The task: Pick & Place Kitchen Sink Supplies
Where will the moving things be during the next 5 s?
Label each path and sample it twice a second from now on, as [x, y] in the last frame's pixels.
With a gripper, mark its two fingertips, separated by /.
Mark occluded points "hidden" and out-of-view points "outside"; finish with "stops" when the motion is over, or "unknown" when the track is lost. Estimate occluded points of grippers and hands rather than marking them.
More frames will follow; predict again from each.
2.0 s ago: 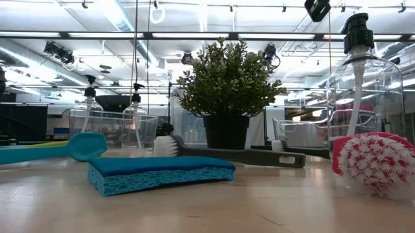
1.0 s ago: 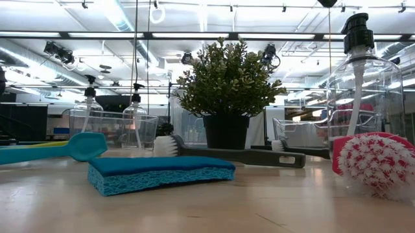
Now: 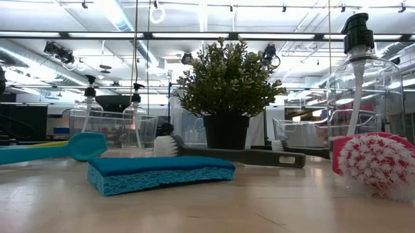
robot's left gripper: outside outside outside outside outside [143, 9]/outside [123, 36]/[113, 17] [106, 45]/[98, 31] [71, 77]/[59, 69] [68, 103]/[53, 98] [86, 111]/[71, 108]

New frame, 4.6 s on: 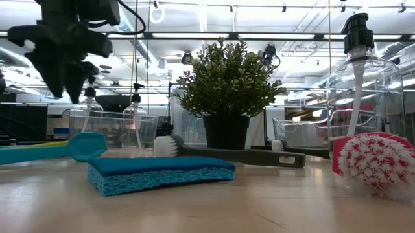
blue sponge: [26, 150] [26, 150] [26, 150] [26, 150] [26, 150] [26, 150] [26, 149] [27, 147] [30, 139] [69, 109] [131, 67]
robot's left gripper: [76, 103]/[60, 98] [86, 111]/[72, 108] [76, 111]/[82, 103] [70, 117]/[84, 113] [60, 134]/[73, 136] [63, 145]/[78, 147] [58, 153]/[69, 156] [64, 154]/[66, 155] [62, 142]/[62, 142] [89, 105]/[89, 105] [145, 53]/[145, 53]

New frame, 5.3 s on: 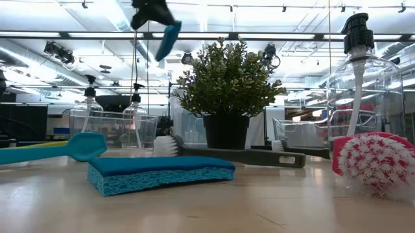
blue sponge: [168, 41] [184, 40] [195, 70] [197, 77] [198, 82] [198, 82] [198, 81] [199, 79] [214, 45] [223, 13] hidden
robot's left gripper: [177, 27]/[177, 27] [189, 21]/[189, 21] [196, 56]/[196, 56] [200, 68]/[200, 68] [200, 68]/[200, 68] [200, 68]/[200, 68] [202, 66]/[202, 66] [202, 66]/[202, 66] [215, 38]/[215, 38] outside outside
robot's right gripper: outside outside outside outside outside outside outside outside outside/[297, 4] outside outside

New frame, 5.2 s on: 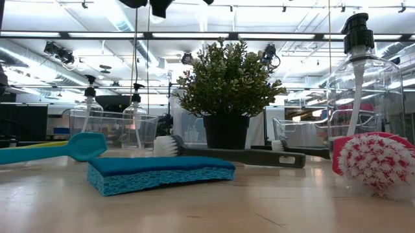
blue sponge: hidden hidden hidden hidden hidden hidden [285, 43] [305, 59] [311, 93] [310, 123] [308, 147]
robot's right gripper: outside outside outside outside outside outside [291, 43]/[291, 43] [310, 59]/[310, 59] [313, 66]/[315, 66] [310, 68]/[318, 67] [311, 66]/[317, 71]

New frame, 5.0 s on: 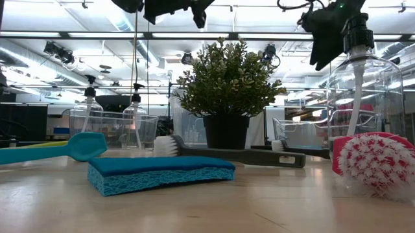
robot's left gripper: outside outside outside outside outside [137, 13]/outside [110, 26]/[119, 13] [93, 34]/[100, 25] [79, 71]/[85, 67] [67, 104]/[80, 100] [55, 121]/[70, 117]
robot's right gripper: [311, 65]/[317, 71] [312, 51]/[313, 62] [314, 46]/[315, 58] [308, 42]/[309, 55] [307, 42]/[309, 55] [306, 45]/[308, 57] [305, 46]/[308, 57] [303, 45]/[305, 56] [300, 43]/[302, 54] stops

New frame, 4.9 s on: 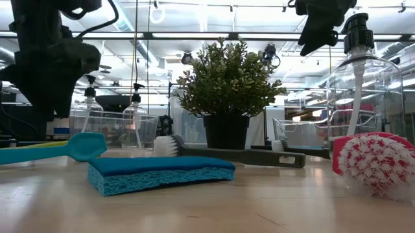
yellow-green dish brush: [47, 148] [47, 148] [47, 148] [48, 142] [49, 136] [57, 118] [99, 64] [173, 56] [198, 70] hidden hidden
robot's left gripper: [50, 121]/[64, 118] [53, 130]/[68, 128] [48, 145]/[63, 146] [46, 151]/[55, 152] [46, 152]/[50, 152] [49, 124]/[53, 124] [117, 61]/[119, 60] [177, 56]/[179, 55] [202, 71]/[204, 71] [205, 81]/[208, 81] [200, 71]/[207, 69]
robot's right gripper: [299, 46]/[301, 56] [299, 46]/[301, 56] [299, 46]/[301, 56] [299, 46]/[301, 56] [299, 46]/[301, 56] [296, 45]/[299, 55] [292, 42]/[295, 52] stops

